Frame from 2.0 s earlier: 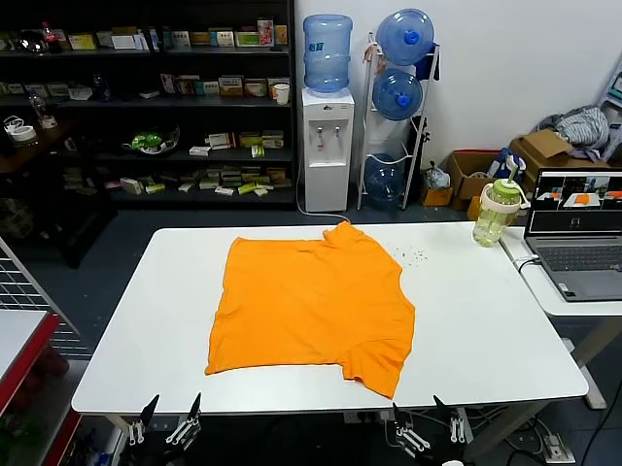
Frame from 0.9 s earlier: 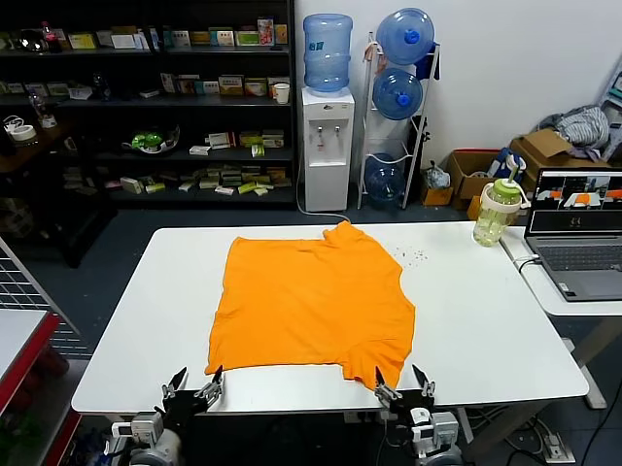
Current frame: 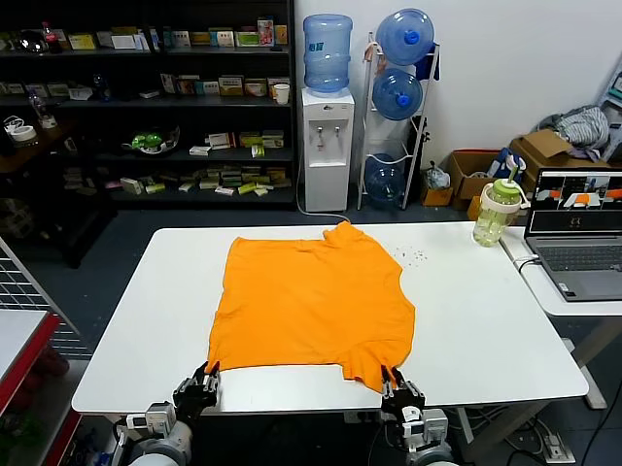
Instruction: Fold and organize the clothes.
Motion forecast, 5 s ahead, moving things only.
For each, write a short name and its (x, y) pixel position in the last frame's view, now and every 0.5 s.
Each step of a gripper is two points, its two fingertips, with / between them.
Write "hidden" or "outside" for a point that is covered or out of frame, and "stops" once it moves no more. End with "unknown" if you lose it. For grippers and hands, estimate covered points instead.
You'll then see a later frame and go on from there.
orange T-shirt: (315, 303) (314, 309) (321, 321) (321, 314) (319, 303) stops
robot's left gripper: (203, 363)/(219, 362) (207, 363)/(209, 363) (209, 377)/(211, 377) (211, 334)/(213, 334) (221, 308)/(223, 308) (212, 307)/(226, 306) (200, 330)/(233, 329) (201, 336)/(235, 335) (207, 334)/(235, 333) (217, 334)/(229, 333) (218, 332)/(220, 332)
robot's right gripper: (392, 370)/(382, 370) (395, 377)/(392, 377) (412, 388)/(408, 389) (413, 334)/(410, 333) (393, 297)/(390, 297) (396, 291)/(379, 291) (431, 317)/(397, 317) (432, 329)/(399, 328) (421, 331)/(396, 330) (414, 332)/(409, 331) (422, 331)/(419, 331)

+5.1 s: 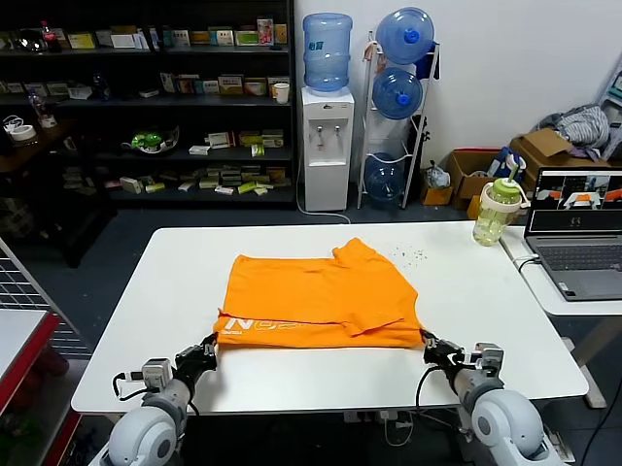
orange T-shirt: (319, 300) (316, 316) (317, 338) (317, 338) (317, 338) (317, 338) (317, 338) (317, 338) (317, 338) (316, 339) (317, 344)
robot's left gripper: (216, 332)/(218, 331) (203, 346)/(205, 345) (194, 377)/(200, 376) (178, 345)/(206, 342) (200, 294)/(231, 290) (216, 281)/(245, 278) (218, 282)/(246, 281) (225, 283)/(242, 283) (232, 282)/(234, 282) (228, 280)/(230, 280) (225, 294)/(227, 294)
robot's right gripper: (424, 333)/(421, 333) (436, 356)/(433, 356) (450, 376)/(438, 376) (453, 321)/(419, 321) (401, 265)/(370, 264) (378, 265)/(350, 265) (373, 270)/(345, 271) (364, 275)/(349, 275) (357, 276)/(355, 276) (365, 268)/(363, 268) (390, 291)/(388, 291)

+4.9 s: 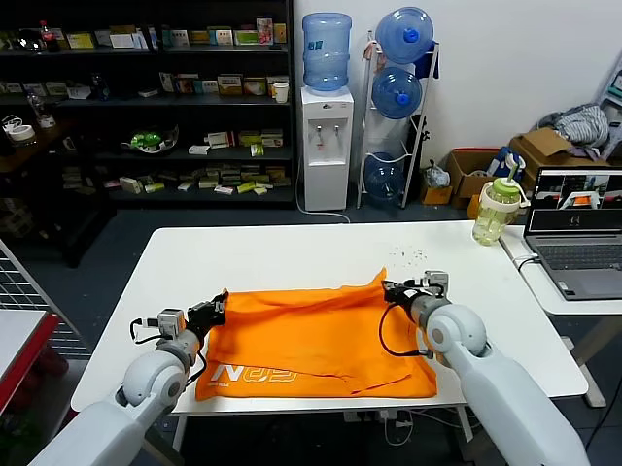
orange T-shirt: (317, 342) (318, 353) (320, 359) (320, 360) (319, 360) (317, 359) (287, 353) (265, 348) (253, 346) (241, 344) (236, 343)
robot's left gripper: (225, 290)/(227, 290) (223, 312)/(225, 312) (223, 329)/(228, 330) (206, 339)/(232, 341) (203, 355)/(233, 357) (216, 357)/(225, 357) (203, 334)/(206, 334) (133, 318)/(136, 318) (111, 316)/(114, 316) (212, 321)/(215, 321) (249, 322)/(256, 321)
robot's right gripper: (386, 285)/(383, 285) (398, 315)/(395, 315) (402, 333)/(395, 333) (418, 335)/(390, 337) (428, 337)/(392, 340) (429, 337)/(394, 338) (428, 333)/(393, 334) (418, 329)/(383, 330) (418, 334)/(383, 335) (421, 344)/(386, 343) (418, 345)/(383, 344)

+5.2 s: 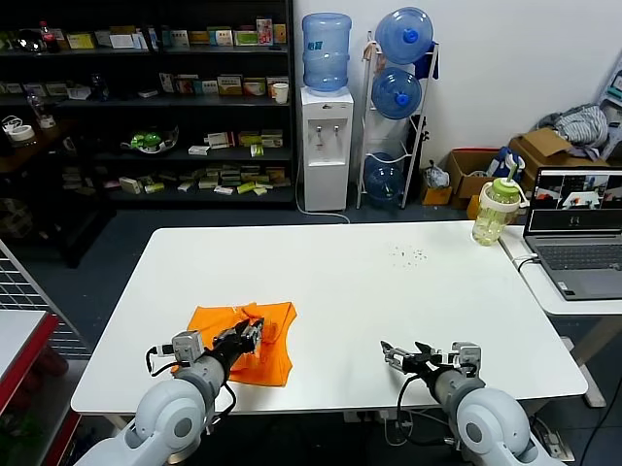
orange T-shirt: (236, 344) (236, 344) (236, 344) (236, 344) (236, 344) (236, 343) (230, 340) (197, 335) (164, 329) (155, 324) (235, 320)
robot's left gripper: (249, 320)/(264, 318) (206, 319)/(240, 316) (173, 333)/(203, 335) (175, 332)/(203, 335) (183, 334)/(203, 336) (193, 336)/(196, 336) (191, 319)/(193, 320) (131, 305)/(133, 306) (81, 299)/(84, 299) (137, 307)/(139, 307) (267, 304)/(269, 304)
robot's right gripper: (417, 346)/(382, 344) (419, 345)/(384, 344) (417, 346)/(383, 344) (416, 346)/(382, 344) (417, 346)/(383, 345) (417, 346)/(383, 345) (421, 335)/(387, 333) (427, 320)/(392, 321) (424, 314)/(389, 317) (426, 323)/(391, 324) (437, 334)/(401, 333)

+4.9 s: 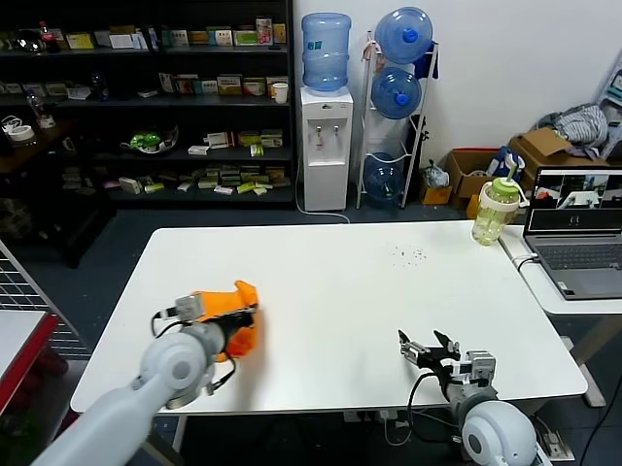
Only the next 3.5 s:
orange T-shirt: (221, 321) (291, 316) (313, 319) (323, 323) stops
robot's left gripper: (246, 307)/(248, 307) (319, 299)/(321, 299) (346, 299)/(349, 298) (307, 286)/(328, 280) (183, 301)/(215, 300) (157, 322)/(195, 327) (158, 336)/(197, 343) (154, 343)/(193, 349)
robot's right gripper: (435, 333)/(400, 332) (438, 335)/(403, 334) (439, 332)/(404, 330) (444, 318)/(408, 318) (489, 320)/(449, 323) (502, 336)/(458, 340) (507, 341)/(460, 344) (506, 342)/(459, 345)

